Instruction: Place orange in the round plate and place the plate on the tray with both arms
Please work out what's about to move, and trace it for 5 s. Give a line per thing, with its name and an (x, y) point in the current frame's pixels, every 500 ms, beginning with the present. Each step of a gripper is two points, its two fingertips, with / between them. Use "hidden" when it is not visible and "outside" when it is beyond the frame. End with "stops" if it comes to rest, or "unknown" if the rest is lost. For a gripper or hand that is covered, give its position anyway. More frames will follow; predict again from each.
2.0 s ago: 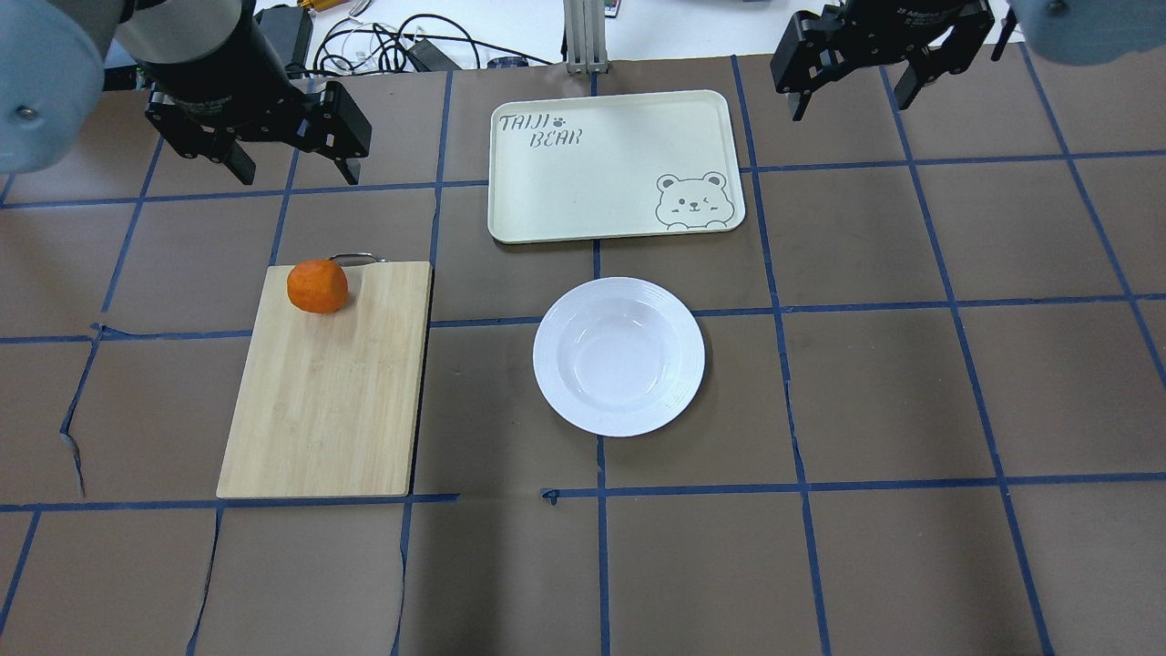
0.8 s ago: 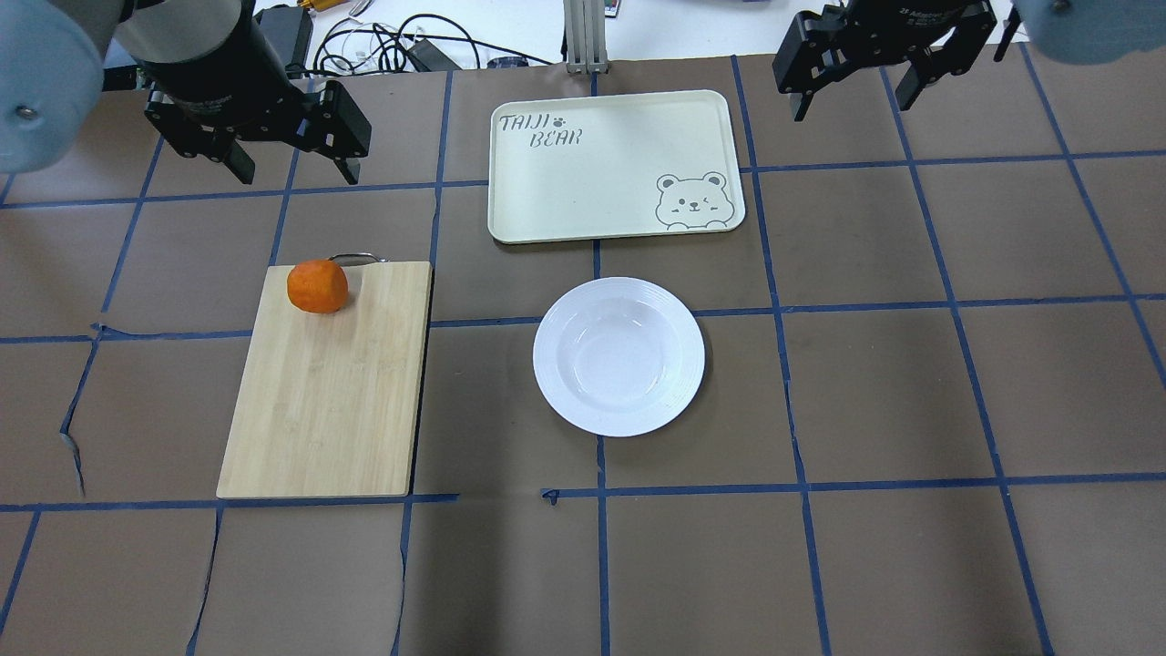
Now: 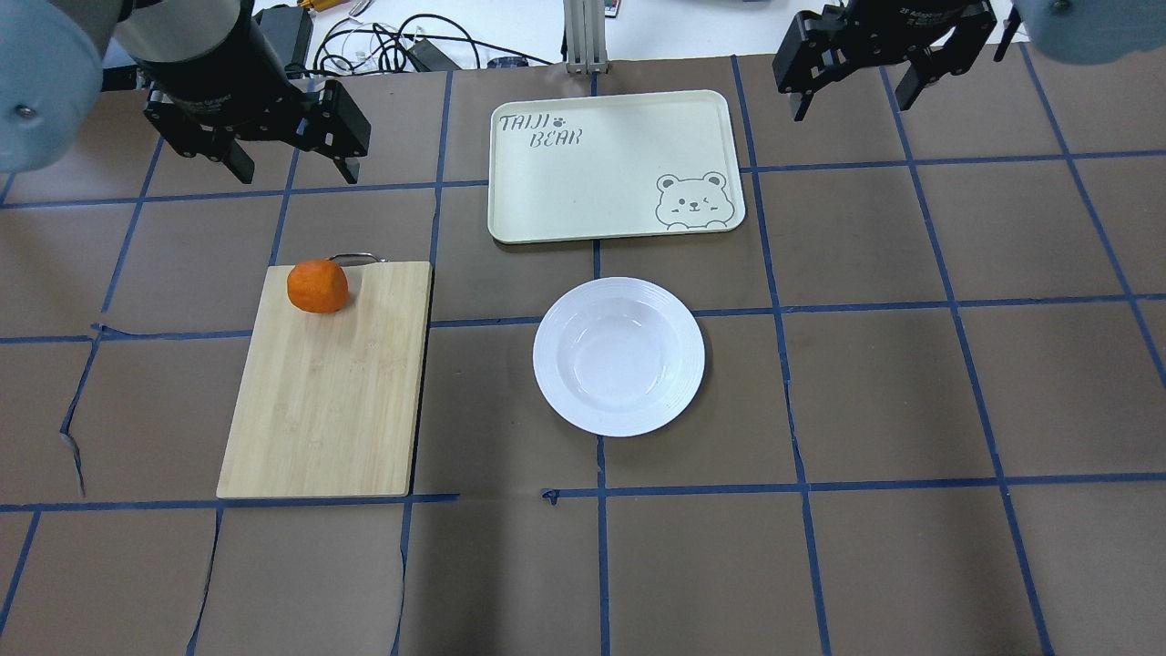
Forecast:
orange: (317, 286) (317, 286) (317, 286) (317, 286) (317, 286) (317, 286) (317, 286) (317, 286) (321, 281) (400, 270) (539, 304)
robot's left gripper: (253, 178)/(350, 177) (262, 180)/(357, 177) (261, 180)/(357, 178) (264, 181)/(359, 179) (258, 208)/(344, 203) (254, 235)/(325, 231) (286, 269)/(348, 267) (290, 284)/(350, 283) (304, 283)/(351, 282) (374, 268)/(424, 264) (514, 309)/(565, 296)

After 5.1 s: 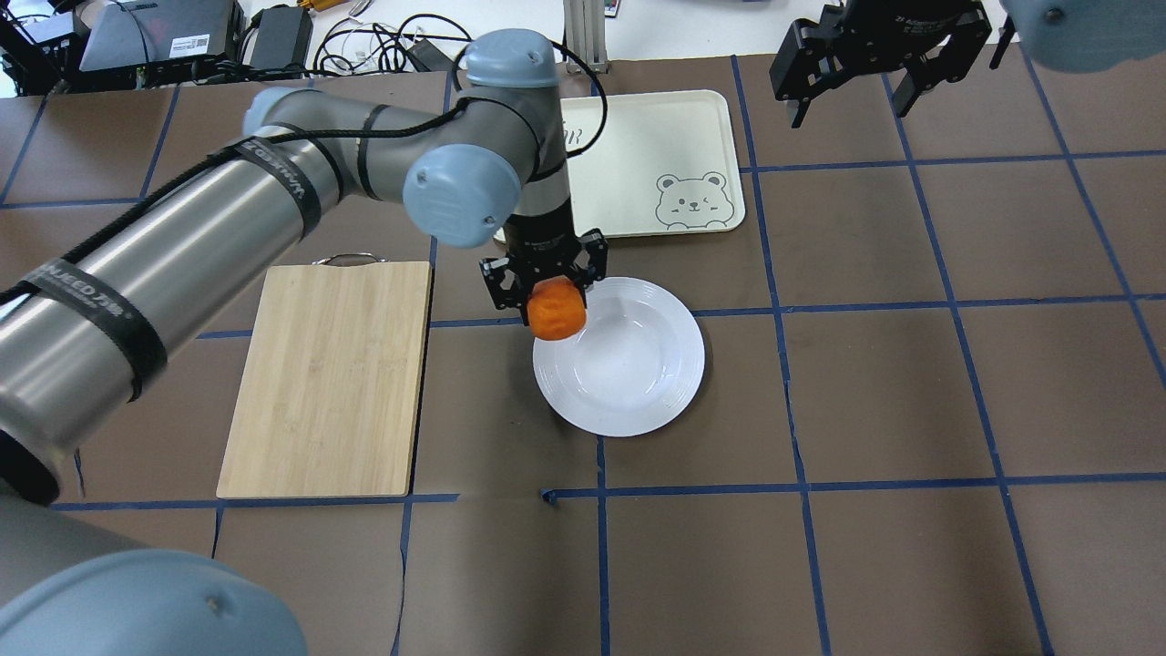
orange: (556, 310) (596, 352) stops
robot's left gripper: (527, 317)/(578, 303) (578, 363)/(624, 345) (567, 343)/(629, 317) (500, 253)/(572, 225) (450, 189)/(537, 170) (387, 211)/(478, 200) (343, 194)/(436, 181) stops
robot's right gripper: (796, 119)/(893, 110) (796, 119)/(893, 110) (785, 120)/(879, 115) (759, 130)/(837, 142) (705, 220)/(767, 246) (670, 274)/(727, 294) (659, 312)/(713, 337) (649, 343)/(702, 365) (632, 359)/(687, 377) (642, 366)/(686, 379) (662, 370)/(674, 373)

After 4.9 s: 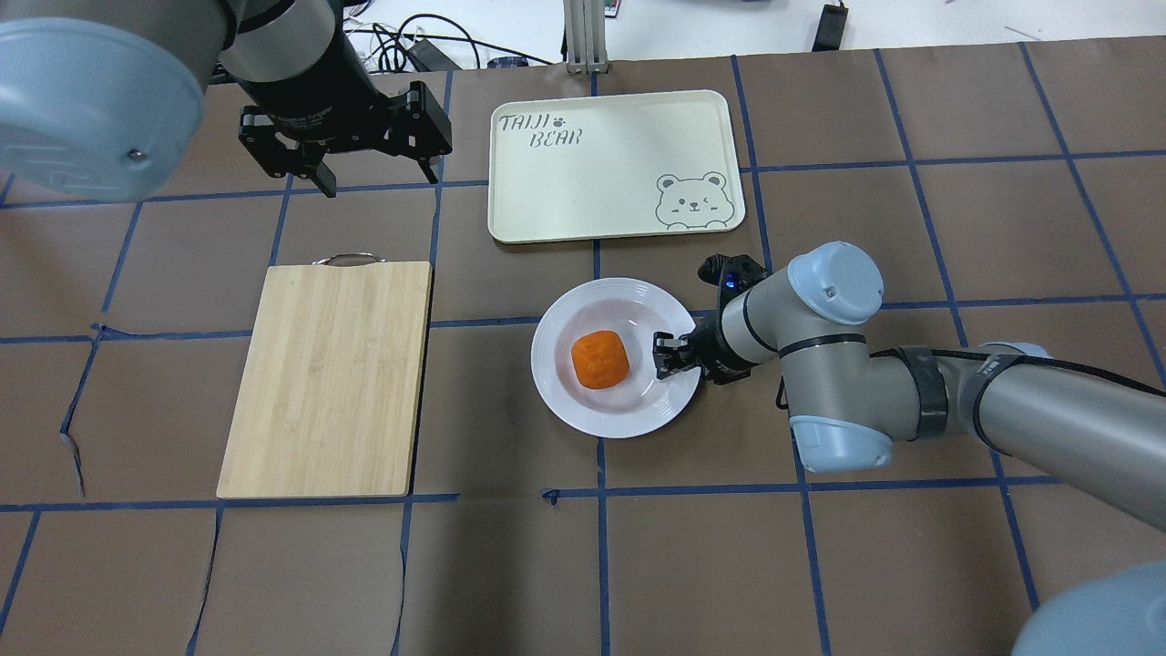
orange: (599, 359) (596, 346) (580, 277) (583, 201) (583, 167) (586, 152) (591, 157) (596, 162) stops
white round plate: (616, 357) (616, 341) (611, 278) (614, 191) (611, 163) (611, 150) stops
robot's right gripper: (662, 371)/(674, 374) (666, 346)/(672, 347) (661, 294)/(665, 296) (660, 186)/(663, 188) (655, 153)/(658, 155) (651, 149)/(667, 161) (707, 117)/(761, 134) (788, 54)/(867, 59) (819, 84)/(922, 78) (803, 119)/(901, 111) (801, 112)/(899, 104)

